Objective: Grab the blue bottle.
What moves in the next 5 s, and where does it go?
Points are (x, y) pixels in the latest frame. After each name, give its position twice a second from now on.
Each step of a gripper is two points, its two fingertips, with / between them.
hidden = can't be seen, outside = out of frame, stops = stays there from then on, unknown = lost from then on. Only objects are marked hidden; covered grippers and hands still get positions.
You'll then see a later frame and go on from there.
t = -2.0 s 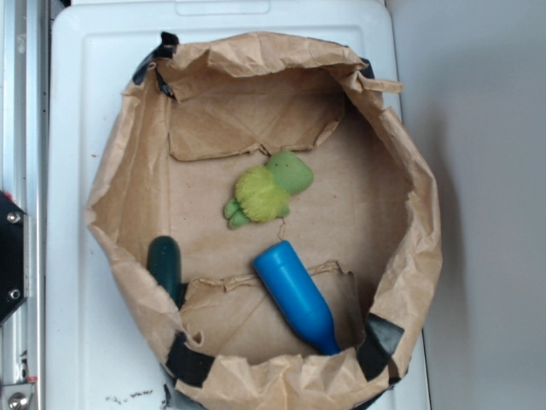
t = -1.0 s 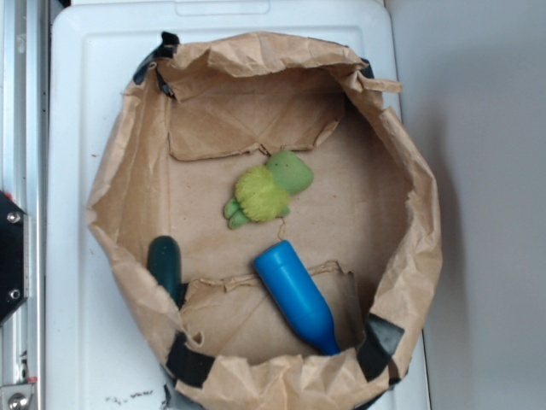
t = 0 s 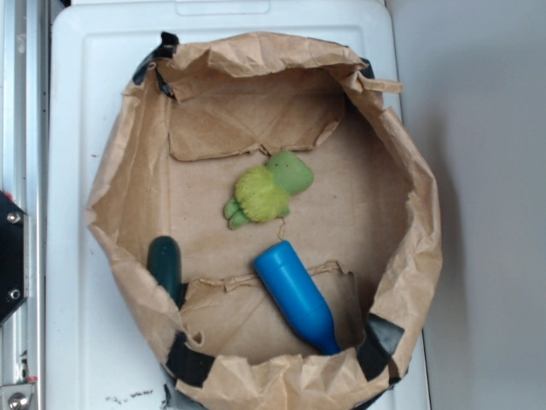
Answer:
blue plastic bottle: (299, 298) (299, 298) (299, 298) (299, 298) (299, 298) (302, 296) (317, 288) (340, 283) (381, 272) stops
dark green toy cucumber: (165, 278) (165, 278) (165, 278) (165, 278) (165, 278) (166, 277) (168, 273) (169, 264) (171, 251) stops
black robot gripper: outside (116, 282)/(131, 198) (243, 267)/(269, 188) (201, 262)/(238, 189) (186, 255)/(231, 186) (219, 252)/(265, 184) (322, 252)/(369, 188) (285, 259)/(332, 195) (239, 265)/(288, 201) (262, 265)/(311, 201) (283, 267)/(334, 203)

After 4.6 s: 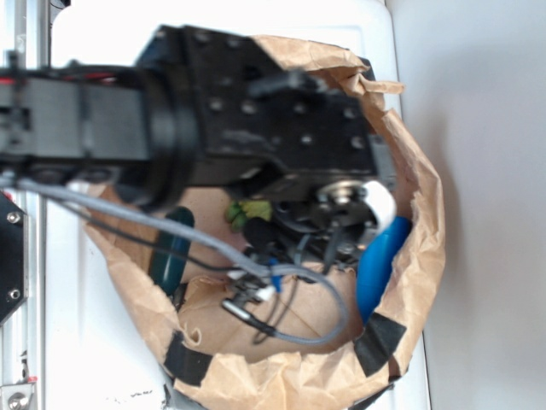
blue plastic bottle: (381, 272) (381, 272) (381, 272) (381, 272) (380, 275) (377, 283) (352, 319) (345, 323) (337, 328) (341, 331) (351, 333)
black robot gripper: (266, 265)/(316, 201) (288, 267)/(338, 203) (296, 268)/(350, 203) (287, 262)/(347, 198) (283, 258)/(351, 203) (287, 267)/(355, 219) (311, 299)/(375, 255) (317, 313)/(365, 261) (322, 327)/(355, 267) (320, 338)/(343, 275) (314, 346)/(328, 286)

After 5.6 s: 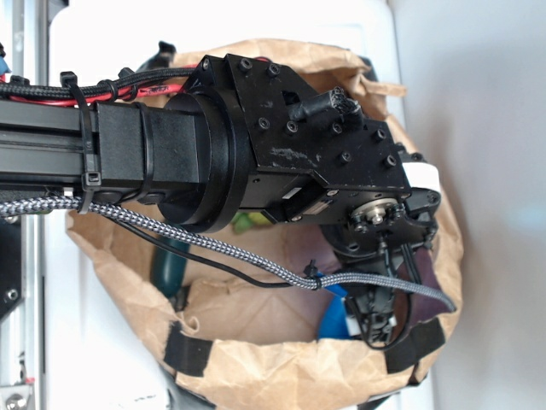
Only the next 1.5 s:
blue plastic bottle: (345, 317) (338, 315) (307, 306) (275, 297)
black robot gripper: (357, 325)/(337, 256) (354, 323)/(326, 259) (322, 322)/(313, 266) (290, 321)/(299, 272)

